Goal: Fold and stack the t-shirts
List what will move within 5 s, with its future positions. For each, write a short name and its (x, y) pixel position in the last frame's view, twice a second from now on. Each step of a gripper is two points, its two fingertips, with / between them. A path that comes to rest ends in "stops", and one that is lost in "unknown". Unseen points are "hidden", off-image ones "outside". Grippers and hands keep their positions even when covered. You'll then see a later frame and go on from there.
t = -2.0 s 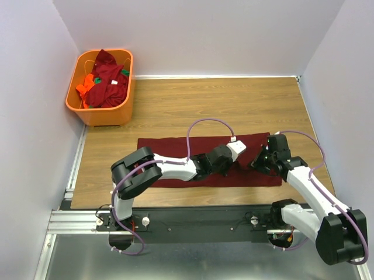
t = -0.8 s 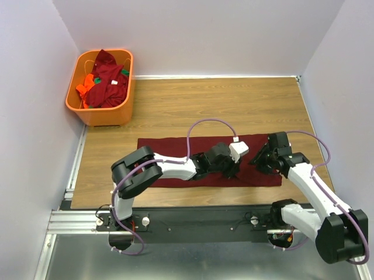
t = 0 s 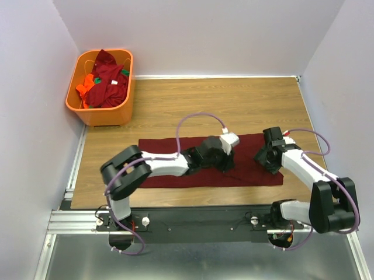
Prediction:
maroon t-shirt: (209, 162) (211, 155) (213, 144) (215, 142) (220, 146) (221, 146) (221, 146) (216, 141) (209, 137) stops
robot's left gripper: (231, 162)/(234, 165) (205, 142)/(206, 142) (199, 148)/(200, 148) (207, 162)/(207, 163) (222, 170)/(224, 171) (214, 144)/(218, 145) (192, 161)/(193, 161) (194, 164)/(195, 164) (185, 155)/(187, 155) (182, 168)/(187, 167) (196, 189)/(198, 189)
robot's right gripper: (258, 161)/(268, 169) (260, 140)/(270, 148) (240, 96)/(250, 101) (227, 94)/(239, 96) (223, 96)/(237, 96) (222, 89)/(238, 91) (217, 106)/(230, 108) (210, 108)/(223, 109) (187, 103)/(200, 104) (193, 92)/(208, 94) (223, 133)/(238, 137)

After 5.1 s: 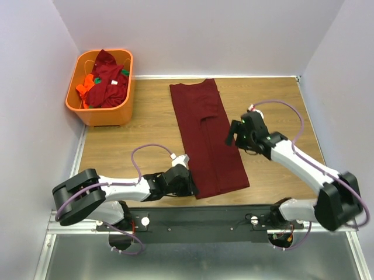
maroon t-shirt: (207, 140) (207, 140) (207, 140) (204, 140) (202, 140) (202, 140) (202, 140) (202, 140) (202, 138) (201, 133) (200, 123)
robot's left gripper: (196, 191)/(198, 191) (191, 194)/(195, 194) (198, 196)/(198, 196) (182, 191)/(182, 191) (179, 191)/(179, 191) (179, 191)/(179, 191) (179, 191)/(179, 191) (179, 191)/(179, 191) (180, 192)/(180, 192) (190, 173)/(190, 173) (187, 143)/(187, 143)
robot's right gripper: (226, 141)/(242, 144) (232, 158)/(247, 163) (233, 166)/(246, 171) (226, 166)/(239, 171) (228, 184)/(237, 188) (231, 190)/(236, 192) (230, 186)/(236, 189) (231, 187)/(234, 189) (234, 190)/(234, 190) (230, 167)/(230, 167) (219, 134)/(219, 134)

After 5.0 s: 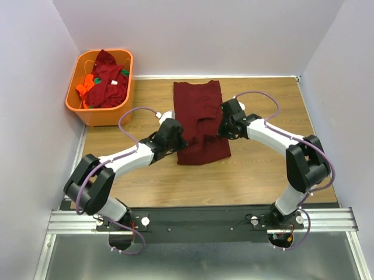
maroon t-shirt: (200, 123) (201, 119) (202, 116) (202, 114) (202, 114) (202, 114) (205, 116) (206, 134) (208, 150) stops
robot's left gripper: (187, 142)/(187, 142) (182, 129)/(182, 129) (179, 121)/(179, 121) (181, 113)/(181, 113) (170, 110)/(176, 107) (194, 118)/(194, 118) (201, 139)/(201, 139) (204, 160)/(204, 160) (202, 178)/(202, 178) (200, 177)/(200, 177) (198, 179)/(198, 179)
robot's right gripper: (219, 134)/(219, 134) (228, 123)/(228, 123) (223, 114)/(223, 114) (223, 108)/(223, 108) (217, 103)/(226, 107) (210, 105)/(216, 107) (216, 129)/(224, 131) (224, 148)/(231, 152) (225, 146)/(233, 148) (213, 148)/(220, 148) (218, 148)/(218, 148)

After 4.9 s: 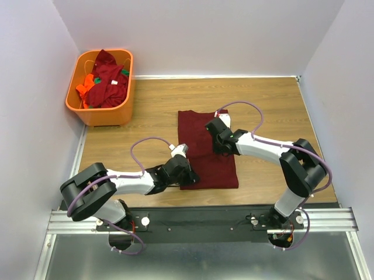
robot's left gripper: (199, 178)/(199, 178) (198, 180)/(198, 180) (198, 180)/(198, 180) (201, 163)/(201, 163) (194, 152)/(194, 152) (190, 149)/(190, 149) (182, 147)/(182, 147) (192, 136)/(192, 136) (189, 150)/(189, 150) (185, 167)/(186, 167) (179, 185)/(183, 183)
robot's right gripper: (217, 148)/(219, 148) (222, 149)/(222, 149) (220, 144)/(224, 144) (222, 143)/(229, 144) (223, 145)/(228, 146) (228, 148)/(233, 149) (227, 147)/(232, 149) (219, 139)/(223, 140) (215, 149)/(216, 149) (215, 144)/(220, 146) (228, 165)/(234, 168)

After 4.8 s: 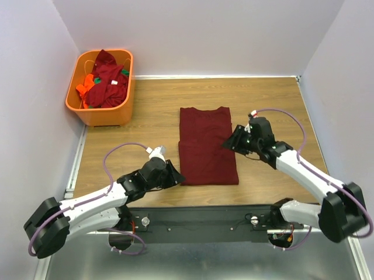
maroon t-shirt: (207, 148) (207, 148) (207, 148) (207, 148) (207, 148) (209, 148) (209, 148) (209, 146) (208, 135) (210, 124) (209, 125)
robot's left gripper: (181, 178)/(184, 178) (180, 185)/(184, 184) (179, 185)/(185, 182) (180, 184)/(185, 182) (183, 184)/(184, 183) (183, 182)/(183, 182) (183, 180)/(183, 180) (187, 161)/(187, 161) (185, 126)/(185, 126) (190, 101)/(190, 101) (174, 104)/(178, 102)
robot's right gripper: (223, 145)/(228, 148) (231, 176)/(237, 179) (234, 181)/(240, 185) (236, 181)/(241, 185) (234, 179)/(237, 182) (236, 183)/(236, 183) (238, 188)/(238, 188) (239, 165)/(239, 165) (231, 129)/(231, 129) (235, 107)/(235, 107) (226, 100)/(238, 105)

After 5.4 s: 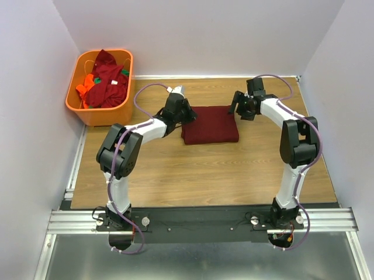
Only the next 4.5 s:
maroon t-shirt: (209, 125) (209, 125) (209, 125) (215, 125) (242, 130) (282, 146) (295, 158) (295, 162) stops
robot's left gripper: (195, 115)/(195, 115) (185, 126)/(185, 126) (185, 126)/(185, 126) (184, 122)/(184, 122) (182, 103)/(182, 103) (178, 108)/(178, 108) (178, 112)/(178, 112) (178, 111)/(178, 111) (178, 113)/(178, 113) (176, 120)/(176, 120)
robot's right gripper: (228, 114)/(240, 118) (225, 120)/(236, 124) (222, 120)/(230, 124) (229, 125)/(229, 125) (266, 132)/(266, 132) (303, 162)/(303, 162) (311, 176)/(311, 176) (310, 168)/(314, 185) (306, 156)/(312, 174) (254, 133)/(268, 145)

